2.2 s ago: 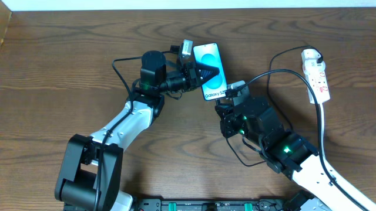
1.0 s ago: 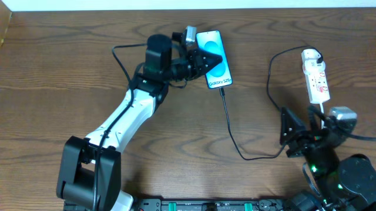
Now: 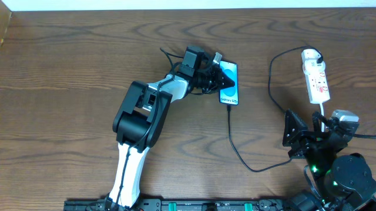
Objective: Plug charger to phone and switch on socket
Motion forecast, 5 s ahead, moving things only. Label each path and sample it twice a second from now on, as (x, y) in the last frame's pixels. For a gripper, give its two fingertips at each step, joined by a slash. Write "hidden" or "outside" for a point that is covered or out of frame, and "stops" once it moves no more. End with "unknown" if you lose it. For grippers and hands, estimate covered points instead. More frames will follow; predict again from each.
robot's left gripper: (233, 85)/(234, 84) (232, 90)/(236, 89) (229, 90)/(236, 88) (228, 90)/(236, 90) (223, 90)/(233, 90) (221, 88)/(235, 88) (217, 85)/(236, 85) (153, 62)/(174, 56) (104, 106)/(135, 98) (87, 142)/(121, 133) (103, 106)/(131, 99)
robot's right gripper: (296, 105)/(319, 108) (292, 104)/(316, 107) (291, 104)/(316, 108) (291, 106)/(316, 109) (290, 109)/(315, 114) (289, 110)/(316, 115) (285, 110)/(319, 116) (284, 119)/(313, 125) (288, 100)/(302, 108) (274, 125)/(274, 125) (326, 108)/(326, 108)

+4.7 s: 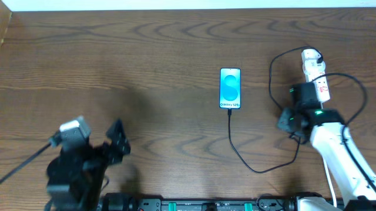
robot's left gripper: (90, 126)/(121, 117) (108, 106)/(135, 100) (107, 125)/(136, 121) (108, 130)/(137, 126) (109, 135)/(138, 130) (110, 139)/(138, 134) (109, 139)/(138, 135) (104, 142)/(135, 141) (104, 145)/(136, 144) (104, 143)/(135, 143) (98, 118)/(130, 118)
robot's right gripper: (292, 126)/(292, 126) (338, 96)/(338, 96) (328, 74)/(328, 74) (322, 74)/(322, 74) (321, 74)/(321, 74) (319, 76)/(319, 76) (352, 43)/(352, 43) outside outside outside outside

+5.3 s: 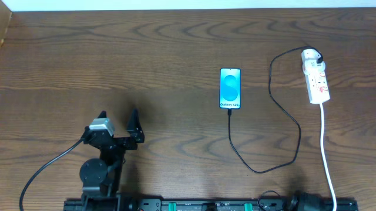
robot's left gripper: (106, 110)/(136, 110) (111, 108)/(141, 111) (111, 115)/(141, 119) (113, 116)/(143, 118) stops
robot's right gripper: outside outside outside outside outside outside (337, 162)/outside (307, 136)/(346, 119) (290, 115)/(323, 105) (284, 113)/(315, 110) (284, 114)/(313, 114)

